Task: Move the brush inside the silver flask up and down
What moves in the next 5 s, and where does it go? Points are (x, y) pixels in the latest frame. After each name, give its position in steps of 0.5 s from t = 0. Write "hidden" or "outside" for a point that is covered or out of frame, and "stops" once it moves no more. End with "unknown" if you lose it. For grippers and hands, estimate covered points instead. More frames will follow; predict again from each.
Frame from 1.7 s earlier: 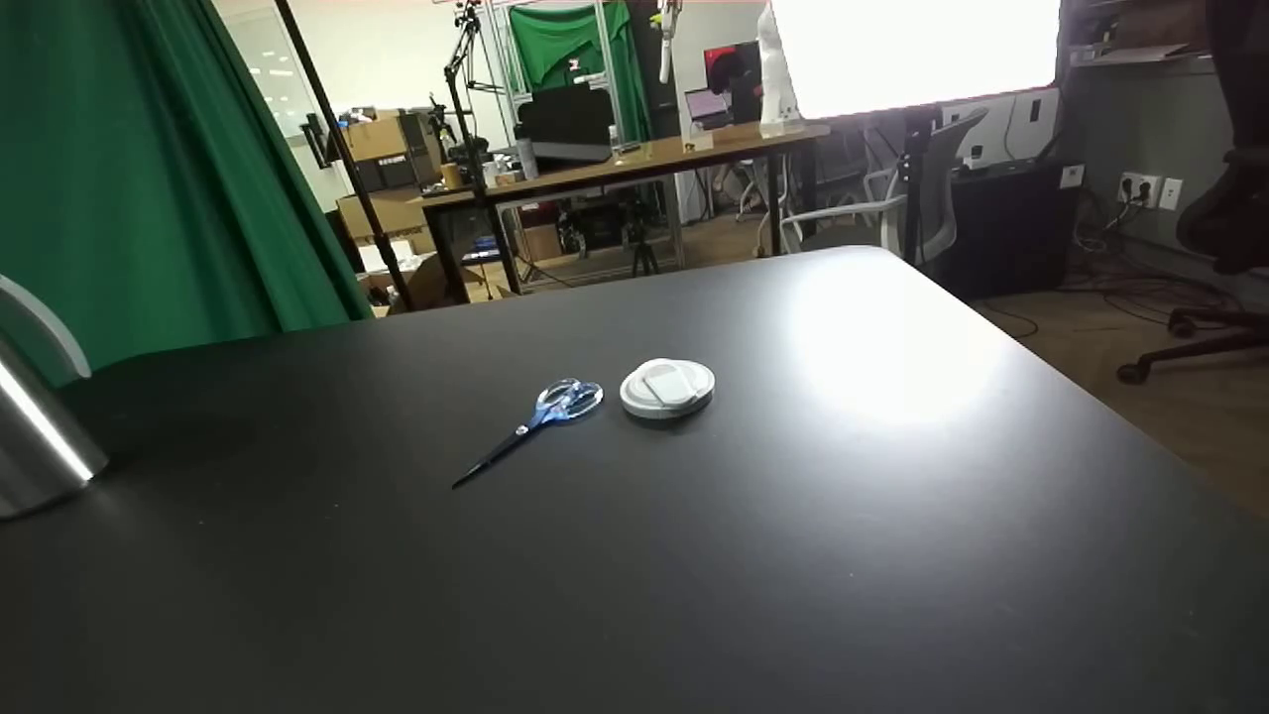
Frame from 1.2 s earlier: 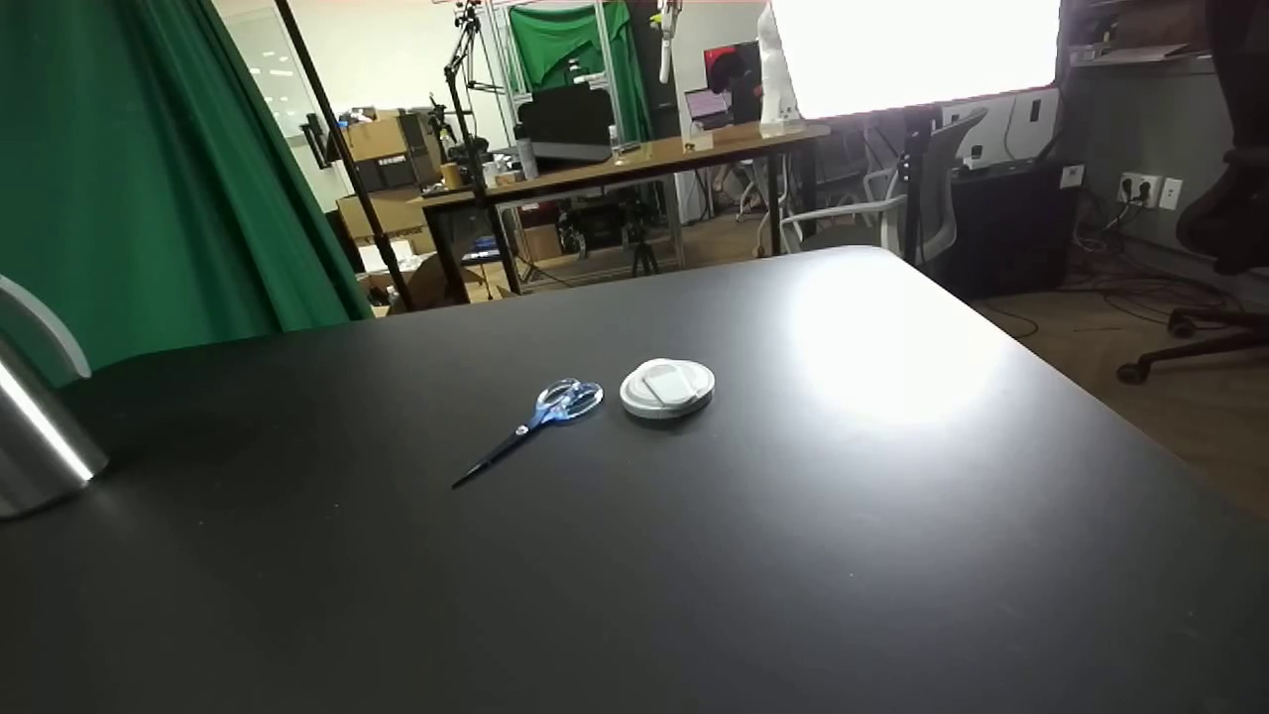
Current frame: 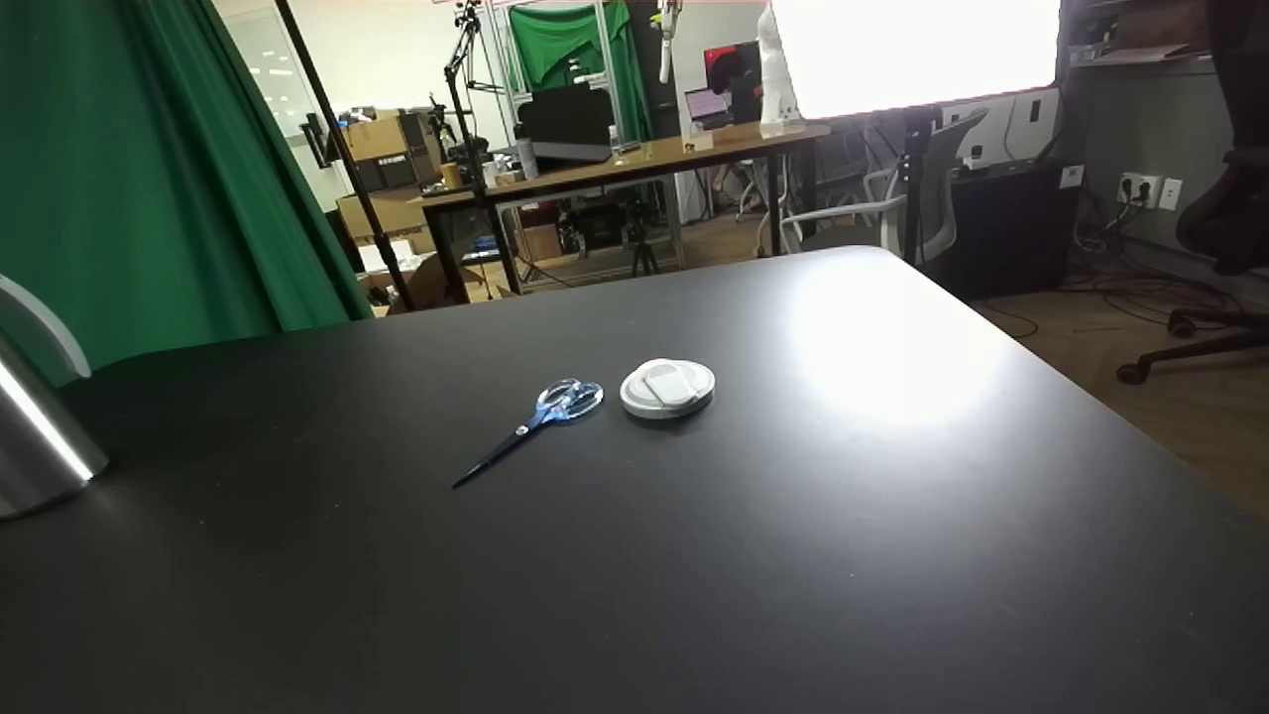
silver flask: (20, 405) (20, 405) (20, 405) (20, 405) (20, 405) (20, 405) (20, 406) (25, 407) (35, 398) (49, 384) (56, 376)

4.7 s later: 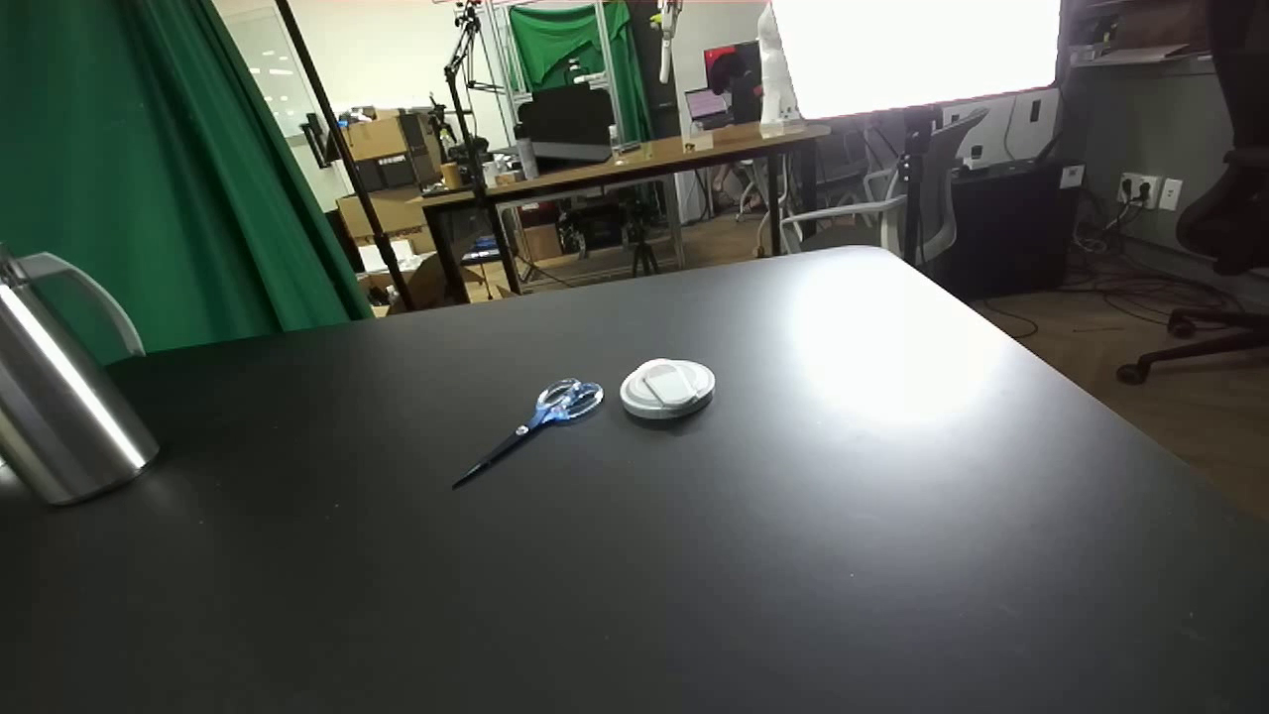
silver flask: (54, 379) (57, 375) (61, 372) (66, 369) (76, 369) (84, 369) (86, 369) (87, 369) (100, 360) (105, 360) (88, 359)

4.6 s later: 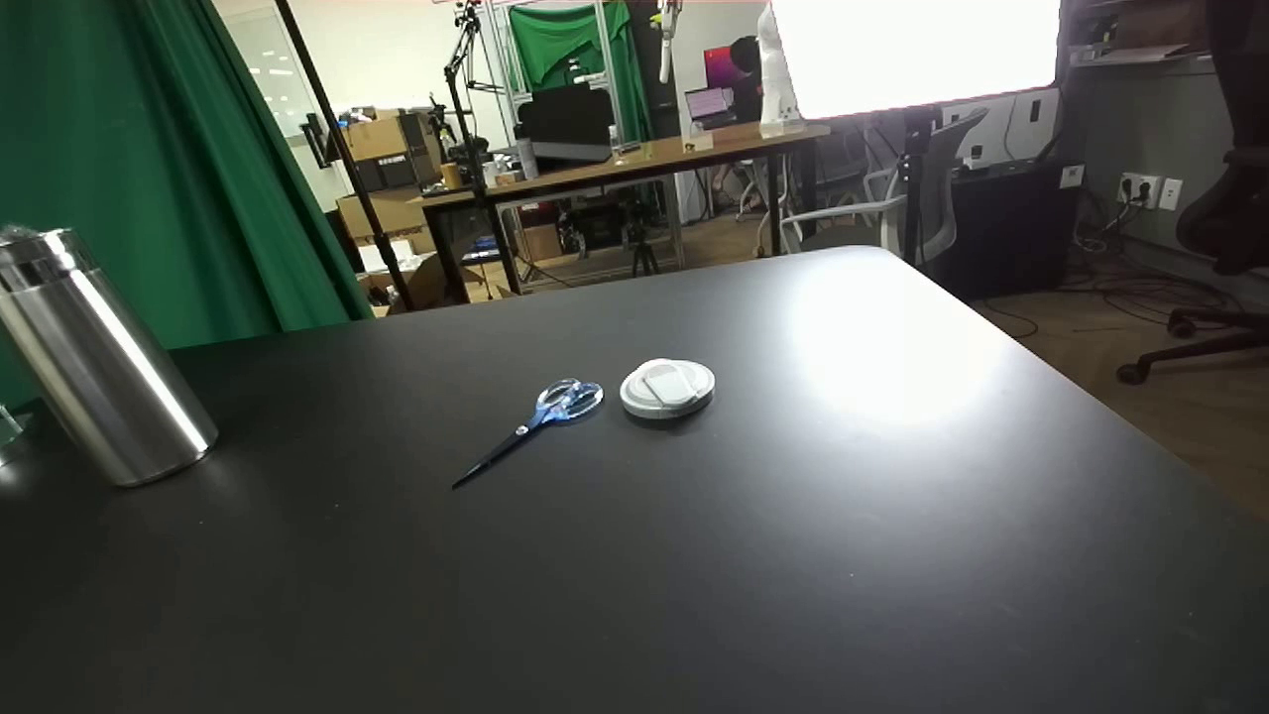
silver flask: (105, 361) (85, 359) (75, 363) (95, 351) (103, 353) (106, 356) (108, 358) (110, 359) (115, 358) (125, 354) (135, 350)
bottle brush with white handle: (12, 230) hidden hidden (24, 240) (36, 247) (40, 270) (41, 289) (42, 287) (41, 269) (39, 244) (37, 218)

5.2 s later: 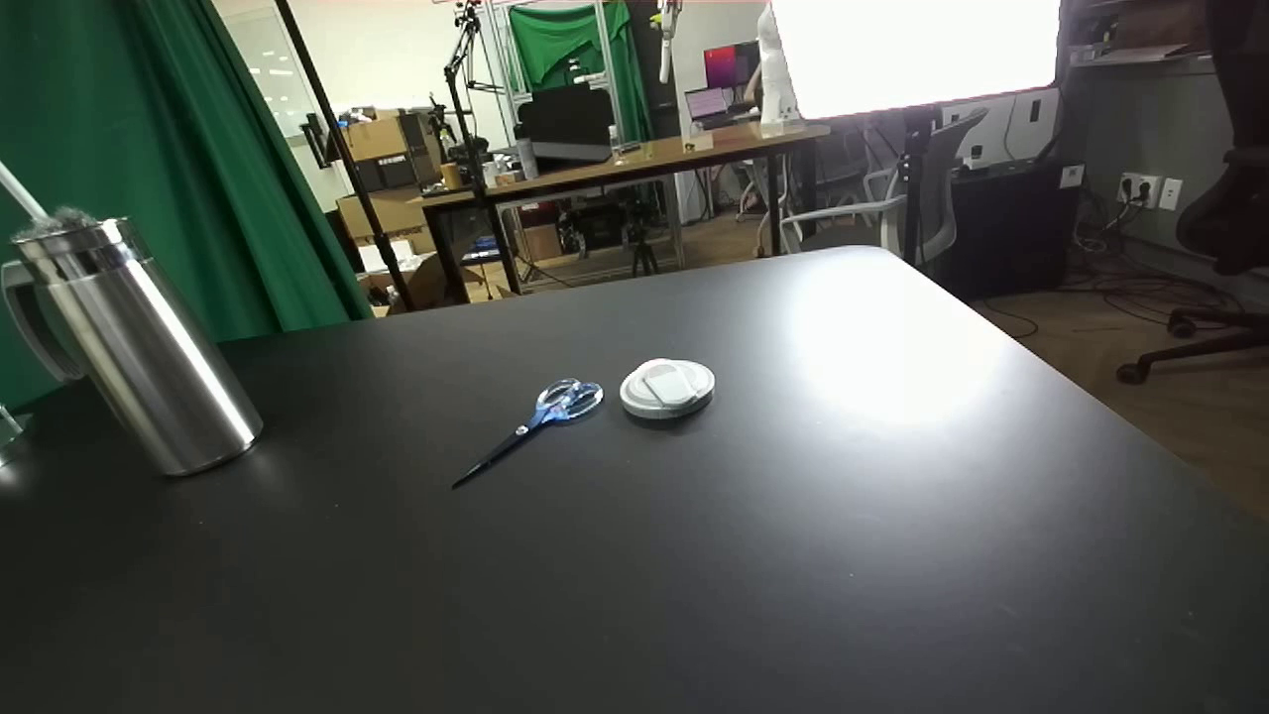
bottle brush with white handle: (36, 208) (31, 229) (31, 245) (40, 251) (43, 248) (41, 237) (41, 234) (42, 245) (47, 260) (56, 275) (64, 295)

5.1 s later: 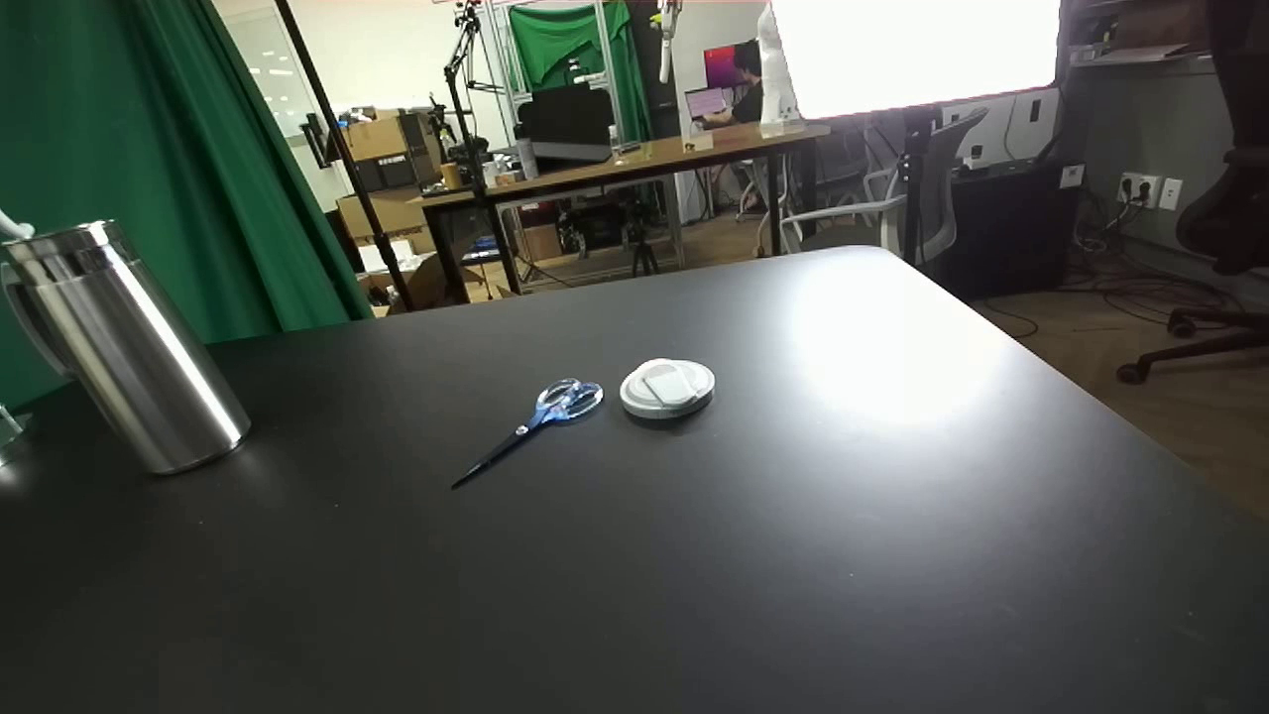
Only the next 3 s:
bottle brush with white handle: (65, 299) (67, 274) (69, 249) (57, 224) (40, 199) (59, 232) (86, 257)

